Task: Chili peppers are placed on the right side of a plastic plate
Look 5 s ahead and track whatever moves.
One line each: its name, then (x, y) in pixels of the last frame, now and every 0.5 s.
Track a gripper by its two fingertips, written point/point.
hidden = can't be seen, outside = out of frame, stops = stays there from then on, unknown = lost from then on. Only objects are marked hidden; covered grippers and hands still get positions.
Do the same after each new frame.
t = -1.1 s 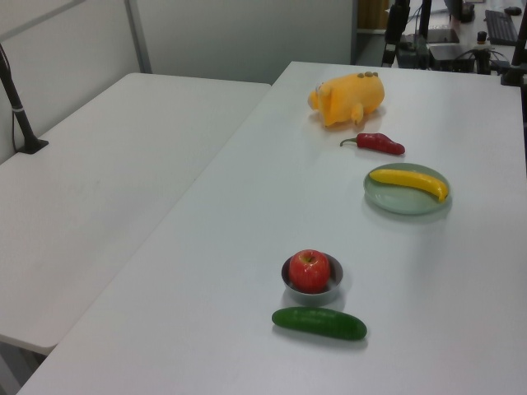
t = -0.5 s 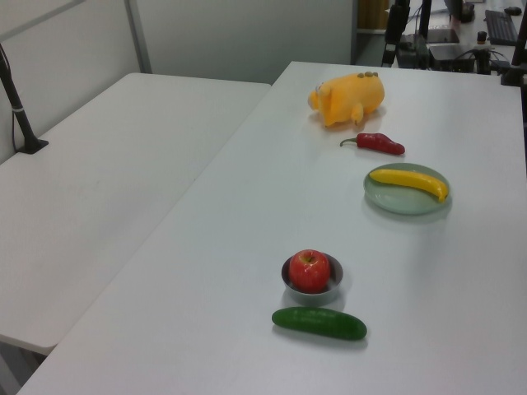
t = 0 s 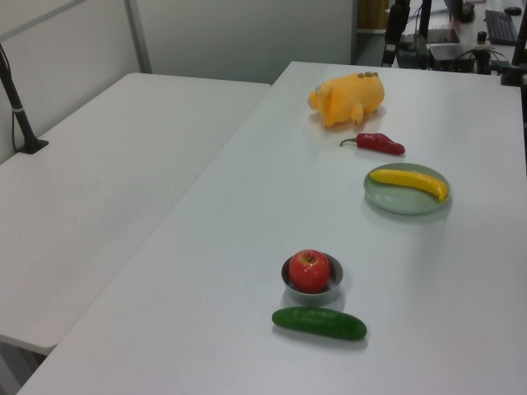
gripper: (390, 52)/(386, 63) (390, 56)/(388, 67) (390, 61)/(389, 72) (391, 63)/(390, 75) (391, 64)/(390, 75) (377, 64)/(373, 77) (376, 75)/(368, 88) (374, 104)/(366, 119) (384, 123)/(376, 140) (382, 137)/(379, 145) (385, 135)/(382, 142)

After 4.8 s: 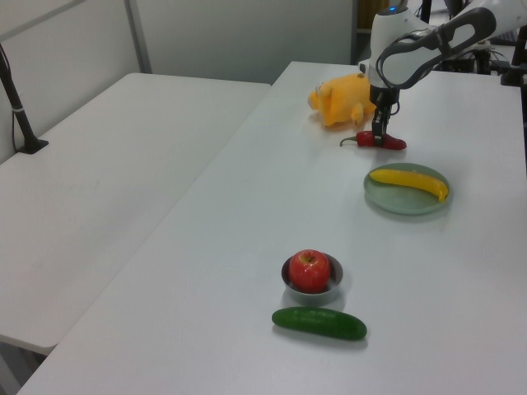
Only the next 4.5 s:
red chili pepper: (377, 141) (390, 134) (417, 148) (431, 156) stops
gripper: (381, 137)/(378, 144) (394, 132)/(391, 138) (421, 145)/(419, 152) (435, 153)/(433, 160) (435, 149)/(432, 161) (425, 124)/(421, 140) (419, 75)/(414, 87) (408, 28)/(390, 34) (404, 39)/(387, 46) (391, 54)/(382, 67)

